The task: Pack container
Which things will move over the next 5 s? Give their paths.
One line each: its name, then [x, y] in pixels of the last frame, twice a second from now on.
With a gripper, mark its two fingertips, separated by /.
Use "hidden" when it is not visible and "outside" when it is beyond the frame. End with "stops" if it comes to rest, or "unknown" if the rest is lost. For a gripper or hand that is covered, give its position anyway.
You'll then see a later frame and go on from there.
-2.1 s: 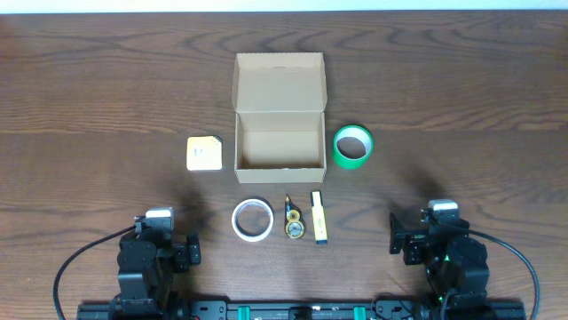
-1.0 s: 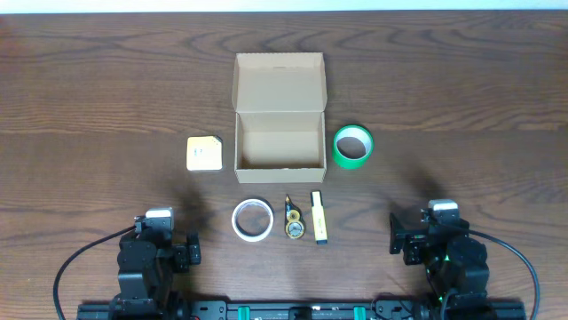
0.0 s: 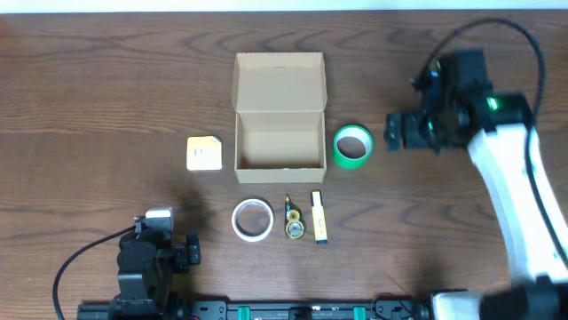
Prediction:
green tape roll: [352, 147] [352, 147] [358, 137] [348, 129] [305, 146] [292, 152] stops
robot's right gripper: [384, 132]/[430, 132] [352, 145]/[391, 144] [372, 146]/[373, 146] [345, 118]/[346, 117] [310, 125]/[310, 125] [295, 146]/[307, 131] [296, 139]/[309, 123] [309, 154]/[358, 128] [330, 216]/[378, 223] [311, 221]/[351, 237] [311, 225]/[343, 238]

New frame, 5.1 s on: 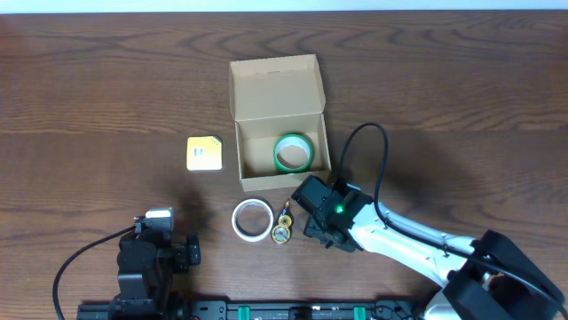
yellow highlighter: hidden hidden [350, 180] hidden hidden [300, 148] stops
robot's right gripper: [315, 227]/[340, 237] [333, 238]/[338, 240] [334, 197]/[339, 198] [303, 144]/[308, 143] [301, 153]/[308, 151] [291, 145]/[306, 141] [307, 187]/[352, 189] [282, 223]/[323, 236] [275, 224]/[313, 238] [278, 221]/[310, 237] [282, 229]/[304, 241]

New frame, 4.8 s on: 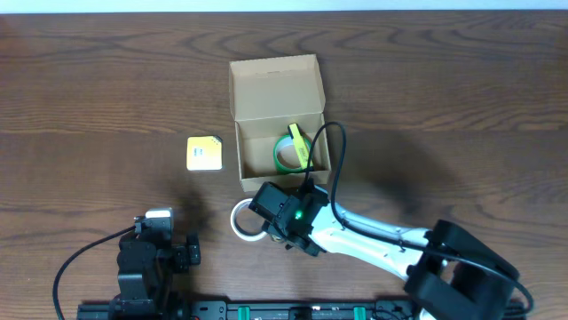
correction tape dispenser: [280, 223] hidden hidden hidden hidden hidden [317, 143] stops
robot's right gripper: [277, 224]/[307, 240] [290, 236]/[294, 237] [290, 232]/[294, 233] [252, 157]/[257, 156] [309, 139]/[313, 138] [308, 141]/[318, 138] [304, 130]/[317, 126] [284, 122]/[332, 107] [348, 191]/[397, 183] [396, 196]/[448, 195] [403, 211]/[450, 210]

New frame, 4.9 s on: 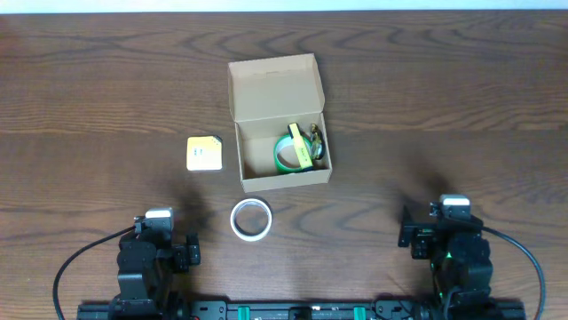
robot's left gripper: [145, 226]/[190, 225] [145, 226]/[190, 225] [147, 215]/[192, 212] [146, 170]/[193, 167] [165, 144]/[207, 136] [175, 155]/[214, 149] [186, 145]/[225, 151] [180, 149]/[218, 151] [183, 154]/[221, 154] [187, 156]/[220, 154] [185, 158]/[216, 155]

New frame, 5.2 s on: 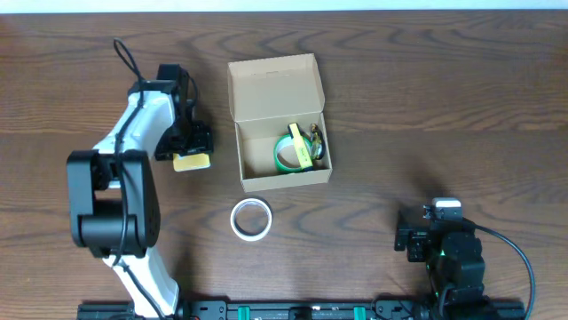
yellow sticky note pad: [190, 153] hidden [257, 113] [264, 140] [263, 148] [257, 157] stops
robot's left gripper: [176, 156]/[207, 152] [158, 121]/[194, 117] [239, 116]/[274, 120] [247, 139]/[280, 141] [245, 145]/[283, 147] [248, 134]/[288, 137] [206, 167]/[251, 178] [237, 227]/[271, 242] [203, 242]/[238, 217] [217, 248]/[247, 219] [230, 243]/[239, 234]

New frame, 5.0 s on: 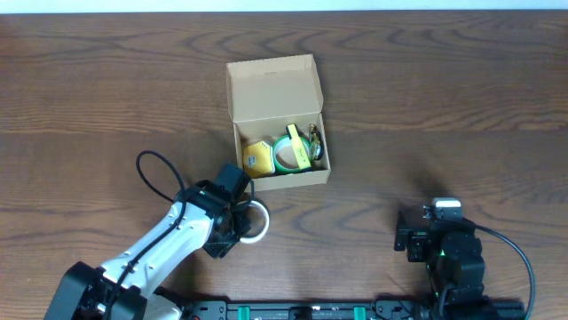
open cardboard box: [278, 123] [278, 123] [278, 123] [278, 123] [278, 123] [266, 125] stops
green tape roll: [291, 154] [291, 154] [291, 154] [291, 154] [291, 154] [280, 156] stops
yellow highlighter: [298, 148] [298, 148] [298, 148] [298, 148] [298, 148] [287, 151] stops
correction tape dispenser: [315, 144] [315, 144] [315, 144] [315, 144] [315, 144] [304, 155] stops
yellow sticky note pad: [257, 157] [257, 157] [257, 157] [257, 157] [257, 157] [247, 160] stops
white tape roll: [248, 221] [248, 229] [260, 200] [272, 143] [271, 145] [250, 157] [245, 159] stops
robot's left gripper: [230, 243]/[239, 234] [234, 245]/[235, 245] [243, 222]/[243, 222] [259, 133]/[259, 133] [254, 151]/[255, 151] [231, 159]/[271, 152] [241, 135]/[282, 130] [174, 69]/[225, 52] [139, 82]/[166, 61] [175, 102]/[175, 101] [201, 102]/[201, 101]
robot's right gripper: [401, 213]/[447, 212] [401, 213]/[447, 212] [401, 213]/[447, 212] [401, 213]/[447, 212] [401, 213]/[447, 212] [401, 213]/[448, 212] [398, 192]/[447, 186] [388, 159]/[430, 160] [369, 65]/[390, 67] [350, 84]/[350, 84] [319, 90]/[319, 90]

